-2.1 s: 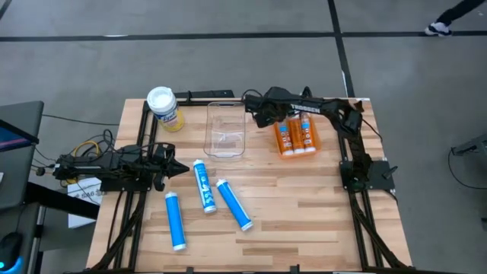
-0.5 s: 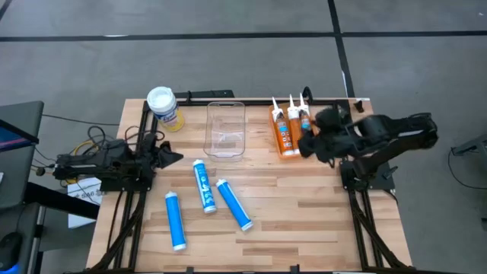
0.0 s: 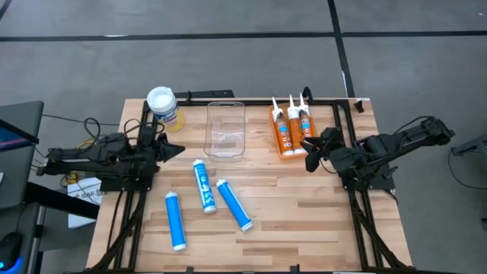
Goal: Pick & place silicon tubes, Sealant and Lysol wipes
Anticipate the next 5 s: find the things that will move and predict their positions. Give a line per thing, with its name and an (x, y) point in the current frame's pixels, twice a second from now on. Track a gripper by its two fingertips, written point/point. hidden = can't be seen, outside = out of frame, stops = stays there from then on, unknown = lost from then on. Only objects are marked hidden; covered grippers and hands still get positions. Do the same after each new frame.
robot's left gripper: (185, 147)/(185, 147) (191, 149)/(191, 149) (180, 176)/(180, 176) (170, 189)/(170, 189) (167, 198)/(167, 198) (168, 215)/(173, 216) (166, 217)/(178, 217) (169, 219)/(181, 217) (170, 219)/(181, 216) (171, 219)/(181, 216) (175, 217)/(185, 215)
robot's right gripper: (300, 142)/(304, 138) (308, 138)/(309, 136) (309, 140)/(310, 138) (309, 140)/(310, 137) (313, 137)/(314, 135) (320, 132)/(321, 130) stops

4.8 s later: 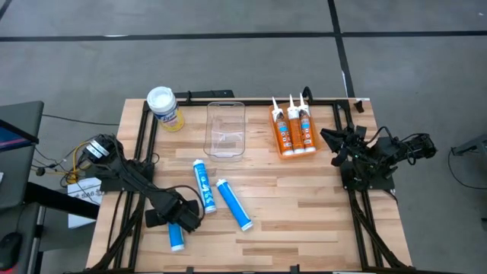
blue sealant tube: (174, 221) (179, 218) (185, 216) (188, 215) (190, 215) (190, 214) (186, 208) (190, 181) (209, 135) (218, 114) (220, 117)
robot's left gripper: (172, 219)/(182, 217) (177, 216)/(187, 214) (179, 213)/(189, 211) (181, 217)/(198, 213) (180, 218)/(199, 213) (184, 217)/(196, 213) (179, 208)/(189, 206) (184, 177)/(194, 175) (208, 135)/(218, 134) (213, 105)/(223, 105) (220, 118)/(229, 118)

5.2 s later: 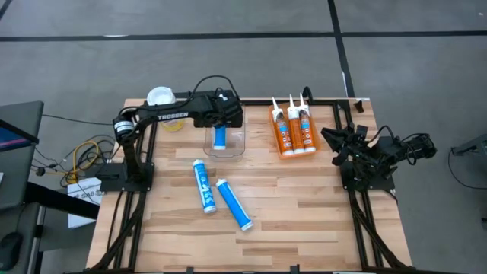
blue sealant tube: (220, 121) (220, 127) (219, 132) (220, 135) (224, 136) stops
robot's left gripper: (218, 121)/(227, 121) (216, 125)/(225, 125) (217, 132)/(226, 132) (216, 136)/(225, 137) (215, 136)/(229, 138) (222, 126)/(238, 129) (214, 151)/(232, 156) (201, 177)/(219, 178) (190, 185)/(206, 183) (194, 183)/(209, 179) (196, 185)/(211, 181)

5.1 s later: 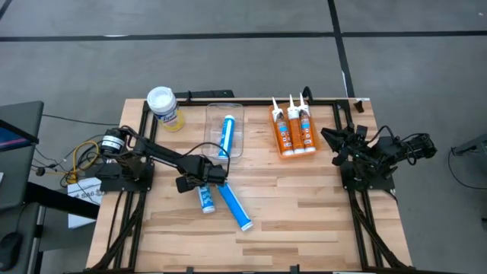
blue sealant tube with white lettering: (203, 186) (204, 186) (193, 193) (203, 151) (213, 117) (218, 118) (219, 125) (219, 131) (219, 134) stops
robot's left gripper: (195, 186)/(210, 181) (196, 187)/(205, 184) (187, 188)/(198, 186) (202, 143)/(212, 140) (211, 110)/(221, 108) (217, 113)/(226, 113) (216, 121)/(225, 122) (216, 124)/(225, 125) (217, 129)/(226, 130) (217, 131)/(227, 132) (218, 129)/(233, 132)

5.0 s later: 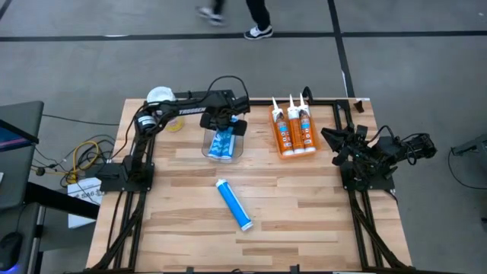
blue sealant tube: (234, 205) (234, 205) (234, 205) (234, 205) (234, 205) (234, 205) (232, 206) (231, 205) (226, 165) (223, 141) (221, 122)
robot's left gripper: (218, 129)/(233, 132) (214, 119)/(230, 123) (230, 157)/(248, 162) (217, 188)/(236, 189) (222, 198)/(239, 194) (227, 204)/(242, 197) (227, 208)/(236, 204) (226, 202)/(237, 201) (220, 161)/(231, 161) (214, 122)/(224, 123) (217, 122)/(226, 123)

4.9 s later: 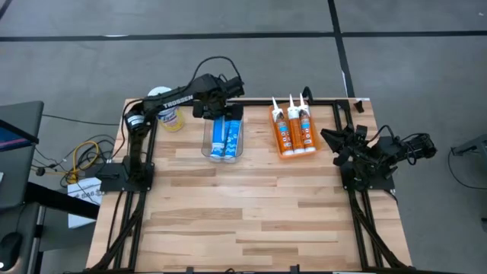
blue sealant tube: (220, 121) (223, 128) (224, 129) stops
robot's left gripper: (217, 119)/(226, 120) (220, 127)/(229, 128) (222, 128)/(231, 130) (221, 128)/(233, 130) (222, 107)/(235, 113) (201, 97)/(215, 104) (179, 103)/(191, 110) (208, 143)/(213, 152) (195, 141)/(199, 149) (185, 144)/(187, 153) (189, 148)/(192, 157)
robot's right gripper: (321, 132)/(321, 130) (321, 132)/(321, 130) (321, 132)/(321, 130) (321, 132)/(321, 130) (322, 130)/(323, 128) (321, 134)/(322, 132) (320, 137)/(320, 135) (318, 141)/(318, 138) (318, 145)/(318, 143) (318, 151)/(317, 148) (317, 152)/(317, 149)

